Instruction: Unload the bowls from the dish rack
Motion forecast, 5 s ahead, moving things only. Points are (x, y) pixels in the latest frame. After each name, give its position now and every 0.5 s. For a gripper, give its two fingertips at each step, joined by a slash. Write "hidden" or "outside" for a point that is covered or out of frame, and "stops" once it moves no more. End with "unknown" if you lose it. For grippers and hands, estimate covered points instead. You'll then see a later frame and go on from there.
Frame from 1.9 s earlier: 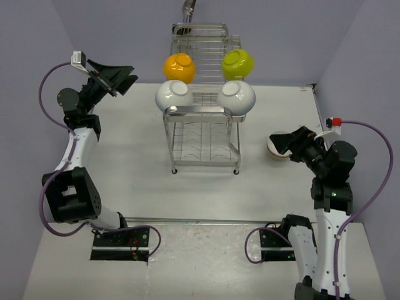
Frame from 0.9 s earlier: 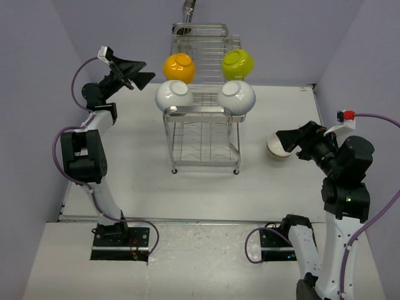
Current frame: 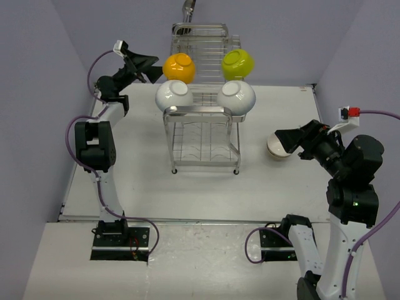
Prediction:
robot's left gripper: (166, 68)/(158, 58) (164, 67)/(156, 57) (163, 65)/(155, 56) (164, 63)/(155, 54) (164, 65)/(155, 56) (168, 66)/(159, 56) (167, 63)/(158, 54) (169, 65)/(159, 56) (169, 64)/(163, 58) (171, 63)/(167, 60) (171, 59)/(169, 57)

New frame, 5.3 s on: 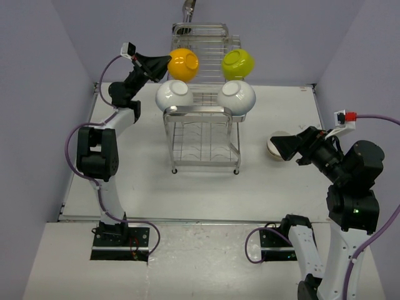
orange bowl: (183, 65) (185, 59) (184, 53) (182, 29) (172, 18) (135, 44) (121, 116) (123, 138) (126, 142) stops
robot's left gripper: (173, 58)/(171, 57) (174, 58)/(174, 57) (174, 46)/(174, 46) (171, 25)/(171, 25) (168, 14)/(168, 14) (130, 20)/(130, 20) (128, 114)/(129, 114) (135, 135)/(135, 135) (130, 138)/(143, 133) (106, 105)/(128, 92) (95, 110)/(119, 100)
robot's right gripper: (274, 137)/(289, 138) (273, 138)/(289, 139) (273, 139)/(289, 139) (273, 140)/(290, 139) (274, 139)/(291, 137) (274, 140)/(292, 136) (281, 141)/(302, 139) (283, 141)/(305, 139) (286, 125)/(308, 126) (286, 86)/(299, 95) (276, 69)/(272, 78)

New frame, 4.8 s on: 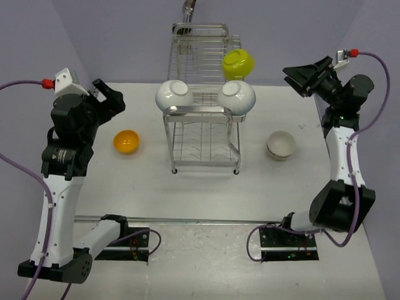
green bowl: (238, 64) (238, 64) (238, 64) (238, 64) (238, 64) (238, 64) (238, 64) (237, 64) (237, 63) (237, 59) (236, 55)
robot's left gripper: (97, 106)/(120, 93) (91, 112)/(117, 104) (84, 115)/(110, 105) (85, 115)/(112, 105) (87, 114)/(114, 105) (89, 114)/(115, 105) (90, 115)/(116, 106) stops
robot's right gripper: (284, 69)/(285, 78) (268, 65)/(262, 72) (260, 67)/(253, 74) (259, 60)/(251, 68) (255, 56)/(247, 64) (251, 55)/(244, 62) (248, 54)/(242, 61) (247, 56)/(242, 60) (246, 57)/(244, 60) (244, 58)/(243, 59) (243, 51)/(243, 52)

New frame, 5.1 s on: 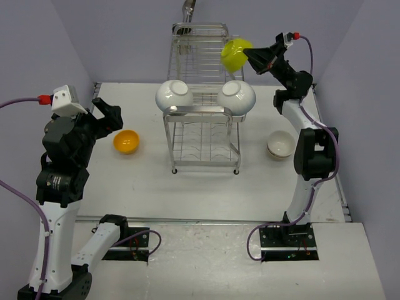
green bowl: (236, 54) (224, 56) (198, 71) hidden (177, 181) (173, 175) (164, 168) (155, 163) (144, 158) (135, 144) (125, 128)
robot's left gripper: (93, 115)/(119, 107) (92, 114)/(118, 106) (78, 66)/(108, 64) (128, 113)/(146, 123) (148, 158)/(163, 163) (149, 164)/(161, 167) (146, 163)/(150, 164) (145, 164)/(145, 164) (130, 160)/(131, 160) (122, 149)/(122, 149) (114, 136)/(115, 136)
robot's right gripper: (243, 50)/(243, 50) (243, 36)/(242, 37) (205, 79)/(205, 79) (187, 179)/(187, 178) (183, 203)/(183, 202) (171, 192)/(171, 191) (161, 186)/(161, 185) (155, 182)/(155, 181) (155, 186)/(156, 169) (192, 175)/(206, 152) (208, 181)/(223, 159)

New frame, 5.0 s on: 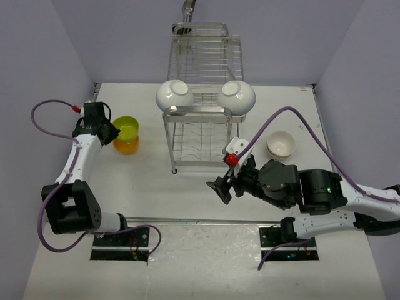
green bowl: (125, 128) (121, 129) (124, 134) (125, 137) stops
robot's left gripper: (114, 136)/(115, 136) (110, 137)/(110, 137) (113, 141)/(114, 141) (115, 145)/(115, 145) (113, 145)/(116, 142) (114, 146)/(115, 145) (102, 143)/(117, 130) (130, 102)/(138, 97) (149, 106)/(145, 99) (157, 111)/(148, 97) (156, 106)/(144, 93)
robot's right gripper: (208, 181)/(223, 159) (207, 184)/(222, 162) (206, 187)/(221, 164) (206, 189)/(220, 166) (205, 190)/(220, 167) (204, 190)/(219, 167) (207, 166)/(226, 148) (233, 154)/(252, 139) (228, 158)/(246, 142) (228, 159)/(246, 143) (226, 161)/(243, 144)

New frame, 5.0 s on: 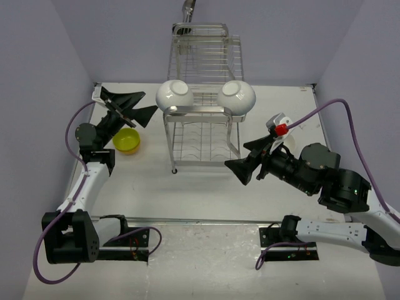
large white bowl: (174, 97) (174, 97) (174, 97) (174, 97) (175, 96) (174, 96) (174, 93) (176, 91) (179, 85) (179, 67) (175, 47)
robot's left gripper: (156, 106)/(144, 93) (161, 103)/(149, 91) (160, 99)/(148, 90) (163, 98)/(152, 90) (163, 95)/(155, 90) (163, 93)/(160, 91) (163, 90)/(161, 89) (166, 84)/(165, 84) (172, 78)/(171, 78) (173, 61)/(172, 60) (155, 44)/(155, 44)
robot's right gripper: (225, 161)/(243, 144) (223, 162)/(240, 145) (222, 163)/(239, 146) (221, 164)/(238, 147) (220, 165)/(237, 147) (220, 165)/(236, 147) (219, 166)/(235, 147) (220, 166)/(236, 148) (221, 166)/(237, 148) (223, 167)/(239, 148) (232, 164)/(249, 147)

